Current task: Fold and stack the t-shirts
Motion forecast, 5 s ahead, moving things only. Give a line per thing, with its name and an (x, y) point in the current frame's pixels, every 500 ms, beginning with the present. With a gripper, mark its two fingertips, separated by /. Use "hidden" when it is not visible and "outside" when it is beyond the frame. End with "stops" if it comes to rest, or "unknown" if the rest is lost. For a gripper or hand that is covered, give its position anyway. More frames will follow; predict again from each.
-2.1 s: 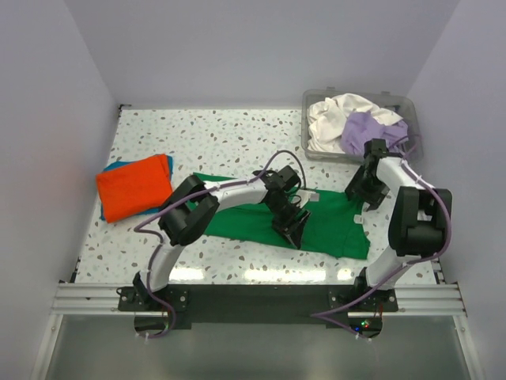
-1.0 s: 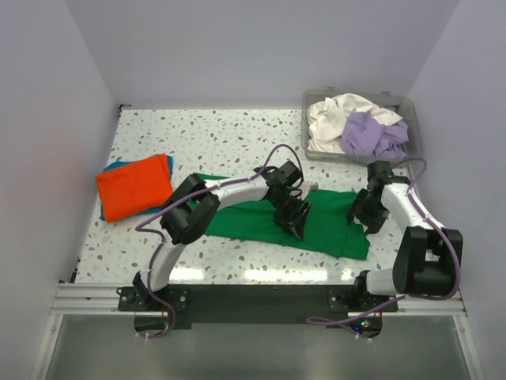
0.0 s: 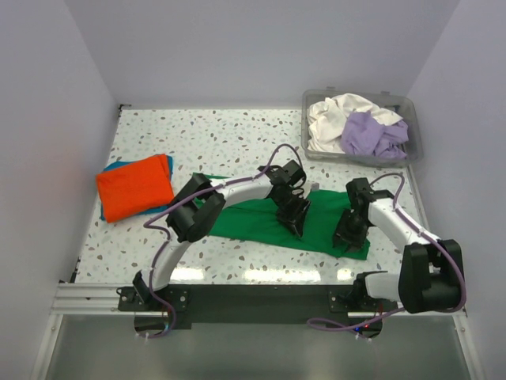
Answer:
robot's left gripper: (296, 233)/(302, 235) (297, 234)/(300, 235) (297, 234)/(297, 234) (290, 226)/(290, 226) (286, 224)/(286, 224) (276, 218)/(286, 221) (232, 185)/(244, 184) (218, 184)/(229, 183) (217, 178)/(227, 176) stops
robot's right gripper: (334, 246)/(344, 251) (335, 252)/(342, 256) (338, 255)/(338, 255) (331, 252)/(331, 252) (326, 251)/(326, 251) (323, 227)/(340, 235) (350, 198)/(362, 205) (356, 201)/(358, 202) (363, 200)/(365, 201) (366, 197)/(380, 204) (362, 183)/(374, 190)

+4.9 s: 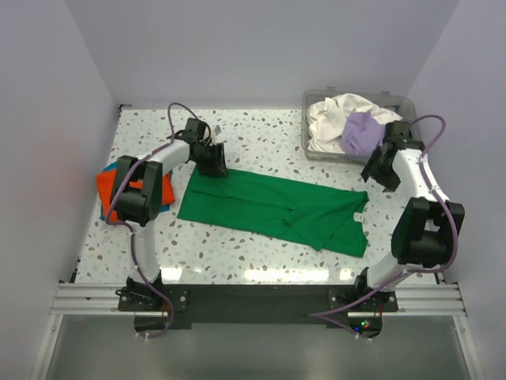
green t-shirt: (275, 210) (275, 210) (275, 210) (275, 210) (275, 210) (275, 210) (265, 220) (249, 217) (232, 210) (228, 206) (240, 207)
robot's left gripper: (218, 175)/(228, 174) (218, 176)/(228, 175) (217, 177)/(228, 175) (215, 177)/(226, 175) (221, 173)/(233, 173) (218, 193)/(230, 192) (206, 220)/(219, 217) (198, 228)/(212, 225) (195, 224)/(211, 221) (199, 231)/(214, 227) (225, 241)/(238, 239)
robot's right gripper: (367, 181)/(383, 189) (355, 197)/(359, 199) (358, 204)/(360, 205) (358, 202)/(370, 207) (351, 182)/(365, 190) (330, 193)/(344, 199) (312, 189)/(326, 193) (281, 178)/(295, 179) (247, 152)/(260, 153) (232, 138)/(248, 142) (241, 140)/(258, 143)

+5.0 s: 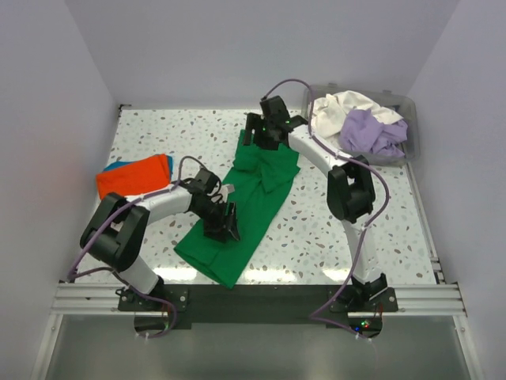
green t-shirt: (241, 207) (241, 207) (244, 200) (244, 200) (247, 198) (253, 194) stops
robot's left gripper: (226, 241)/(239, 239) (245, 238)/(257, 237) (258, 232)/(270, 229) (250, 223)/(262, 225) (241, 239)/(254, 241) (260, 238)/(271, 238) (255, 218)/(269, 222) (222, 242)/(235, 245) (220, 258)/(233, 259) (218, 262)/(231, 262) (221, 264)/(232, 263)
robot's right gripper: (242, 143)/(259, 146) (249, 156)/(266, 158) (242, 141)/(259, 143) (242, 146)/(258, 147) (254, 161)/(261, 161) (255, 158)/(262, 158) (247, 153)/(262, 153) (271, 174)/(282, 174) (296, 243)/(305, 244) (289, 259)/(300, 259) (288, 265)/(297, 265)

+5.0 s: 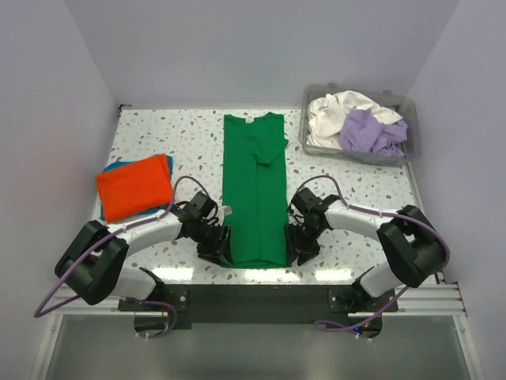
green t-shirt: (255, 192) (255, 192) (255, 192) (256, 196) (257, 195) (257, 181) (258, 174) (258, 169) stops
robot's left gripper: (221, 264)/(232, 263) (223, 264)/(231, 264) (226, 264)/(226, 264) (225, 265)/(226, 265) (227, 255)/(228, 255) (227, 225)/(227, 225) (234, 195)/(234, 195) (232, 181)/(232, 181) (224, 175)/(236, 173) (219, 173)/(232, 170) (218, 206)/(230, 203)
robot's right gripper: (288, 265)/(297, 265) (283, 266)/(291, 266) (288, 265)/(288, 265) (292, 270)/(292, 270) (289, 257)/(289, 257) (282, 223)/(282, 223) (282, 189)/(282, 189) (284, 172)/(284, 172) (277, 165)/(288, 165) (279, 162)/(295, 163) (289, 201)/(303, 201)

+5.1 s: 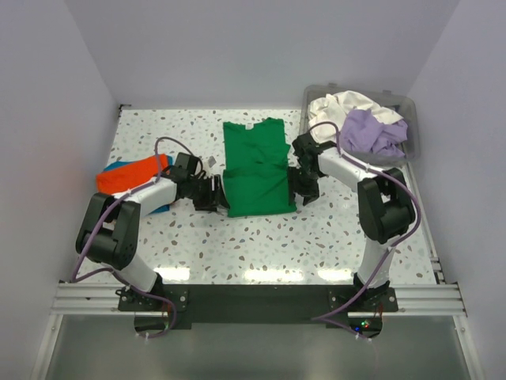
green t-shirt: (259, 169) (259, 169) (259, 169) (259, 169) (259, 169) (259, 177) (259, 189) (264, 193) (267, 193) (270, 201) (276, 218)
robot's left gripper: (217, 210)/(229, 207) (218, 211)/(230, 208) (224, 217)/(236, 214) (232, 217)/(236, 216) (233, 218)/(233, 218) (226, 222)/(226, 222) (221, 227)/(221, 227) (226, 215)/(227, 215) (233, 207)/(234, 207) (234, 235)/(234, 235) (228, 254)/(240, 254)
robot's right gripper: (290, 203)/(303, 204) (292, 209)/(299, 210) (293, 212)/(295, 212) (293, 212)/(294, 212) (293, 212)/(293, 213) (296, 217)/(296, 217) (297, 221)/(298, 222) (301, 212)/(301, 212) (300, 203)/(301, 203) (308, 232)/(309, 232) (311, 256)/(325, 257)

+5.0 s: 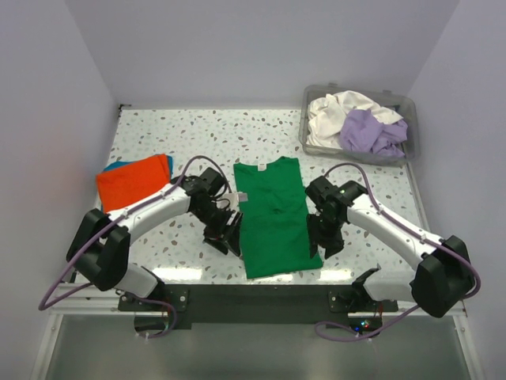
green t-shirt: (276, 218) (275, 218) (267, 212) (263, 202) stops
robot's left gripper: (228, 254)/(240, 254) (243, 219)/(253, 218) (241, 201)/(251, 198) (239, 181)/(249, 179) (226, 191)/(237, 191) (224, 198)/(235, 198) (227, 203)/(233, 202) (232, 201)/(232, 201) (235, 197)/(235, 197) (237, 196)/(237, 196) (227, 196)/(239, 195)
robot's right gripper: (311, 256)/(323, 257) (296, 234)/(309, 234) (278, 224)/(288, 224) (274, 209)/(288, 209) (283, 198)/(295, 199) (285, 203)/(297, 204) (289, 204)/(294, 205) (292, 204)/(292, 204) (295, 199)/(295, 199) (298, 202)/(298, 202) (291, 206)/(309, 207)

